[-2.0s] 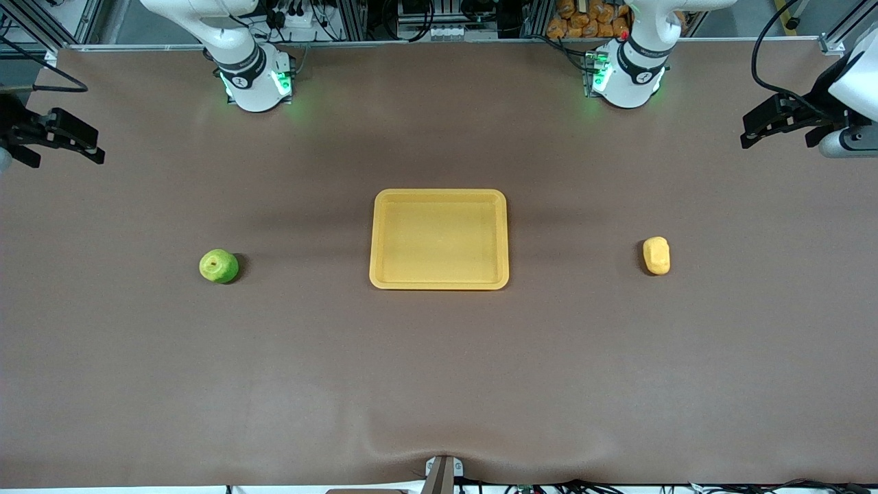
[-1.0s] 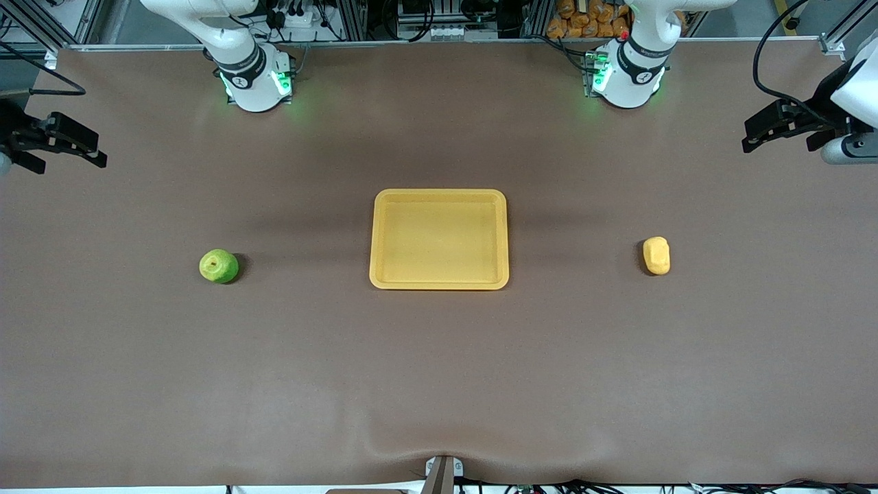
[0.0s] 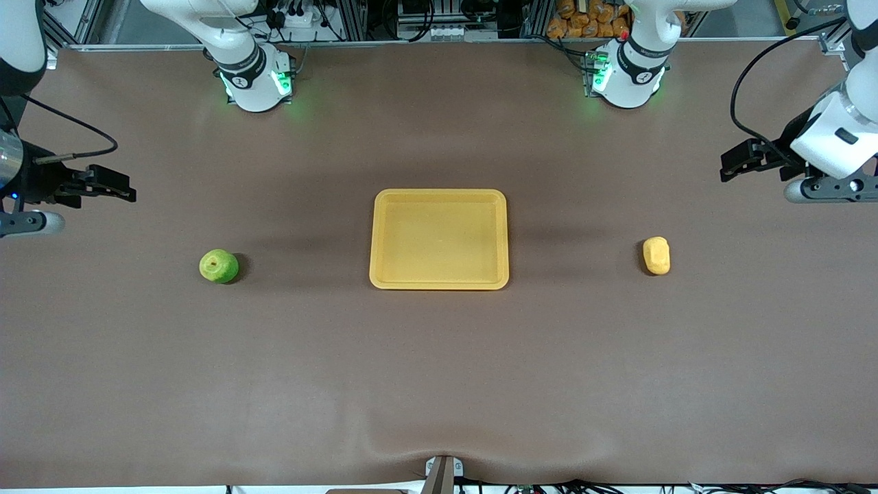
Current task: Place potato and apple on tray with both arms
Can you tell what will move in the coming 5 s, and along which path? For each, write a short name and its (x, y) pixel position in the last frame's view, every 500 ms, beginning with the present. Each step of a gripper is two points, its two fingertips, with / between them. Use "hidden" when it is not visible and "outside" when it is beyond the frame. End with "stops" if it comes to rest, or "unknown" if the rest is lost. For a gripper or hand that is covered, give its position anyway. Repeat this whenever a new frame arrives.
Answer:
robot's left gripper: (728, 182)/(785, 180) (710, 203)/(763, 201) (695, 219)/(744, 218) (679, 227)/(725, 227) (674, 240)/(716, 238) (670, 247)/(711, 244) (664, 250)/(702, 247) (652, 255)/(688, 253) (646, 256)/(681, 254) (647, 256)/(677, 254) (650, 257)/(670, 255)
robot's right gripper: (83, 203)/(134, 197) (103, 218)/(150, 212) (112, 239)/(156, 236) (118, 254)/(160, 252) (134, 265)/(174, 263) (147, 268)/(185, 267) (160, 269)/(197, 269) (174, 268)/(209, 271) (187, 267)/(221, 271) (196, 267)/(229, 271) (205, 268)/(234, 272)

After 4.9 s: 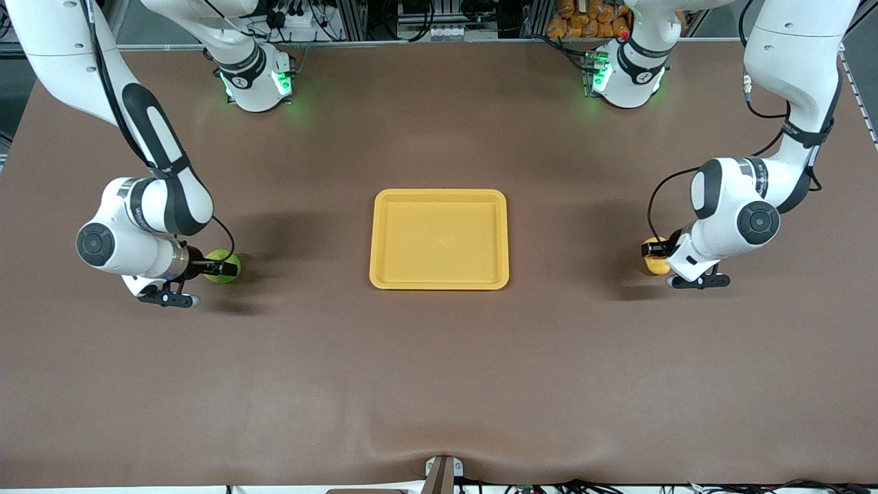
green apple: (221, 266) (221, 262) (204, 259) (194, 254) (200, 248) (218, 238) (258, 228) (292, 225) (326, 223) (349, 224) (366, 228)
yellow potato: (657, 255) (657, 259) (646, 261) (620, 262) (582, 258) (543, 252) hidden hidden hidden hidden hidden
robot's left gripper: (649, 256)/(671, 255) (650, 259)/(670, 258) (637, 259)/(658, 260) (611, 260)/(632, 263) (575, 258)/(597, 262) (532, 252)/(554, 253) (497, 253)/(518, 252) (476, 250)/(497, 248) (478, 250)/(499, 249) (475, 249)/(504, 249) (475, 253)/(512, 253)
robot's right gripper: (205, 268)/(233, 272) (205, 264)/(233, 267) (187, 262)/(217, 265) (176, 257)/(208, 259) (180, 253)/(215, 252) (200, 244)/(235, 241) (241, 232)/(277, 232) (281, 225)/(316, 227) (310, 225)/(344, 227) (339, 223)/(371, 227) (354, 226)/(386, 231)

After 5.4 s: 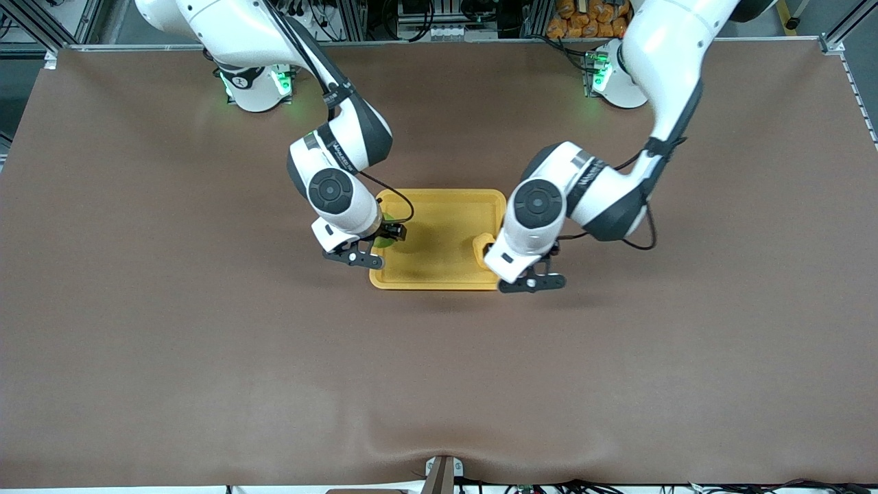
robot's left gripper: (501, 261)/(541, 257) (567, 267)/(611, 259) (639, 266)/(689, 262) (675, 259)/(728, 256) (712, 229)/(771, 223) (722, 209)/(784, 201) (763, 169)/(824, 167) (733, 139)/(795, 140) stops
robot's right gripper: (365, 230)/(396, 236) (375, 232)/(404, 238) (380, 234)/(410, 242) (376, 231)/(410, 241) (364, 233)/(400, 245) (320, 226)/(359, 240) (258, 235)/(297, 252) (201, 221)/(244, 236) (158, 210)/(207, 223) (96, 195)/(148, 207) (52, 182)/(106, 191)

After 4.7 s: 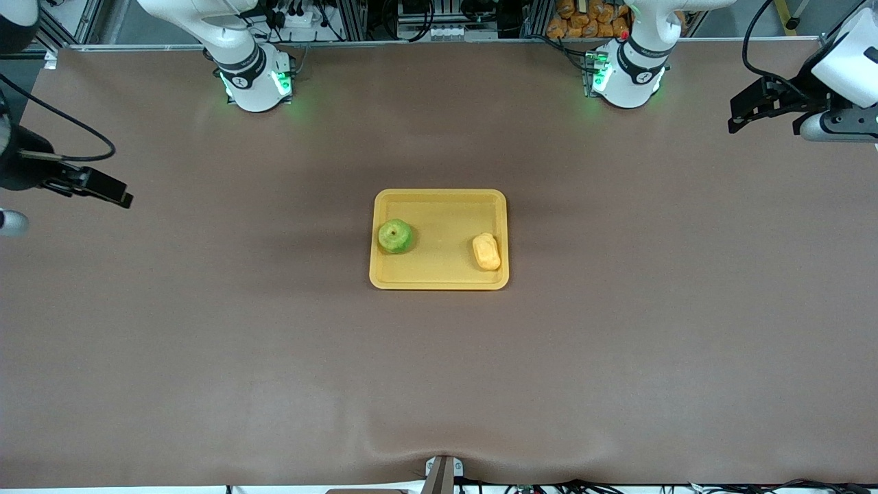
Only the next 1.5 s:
robot's right gripper: (76, 192)/(129, 202) (39, 177)/(93, 185) (33, 159)/(88, 163) (28, 159)/(83, 161)

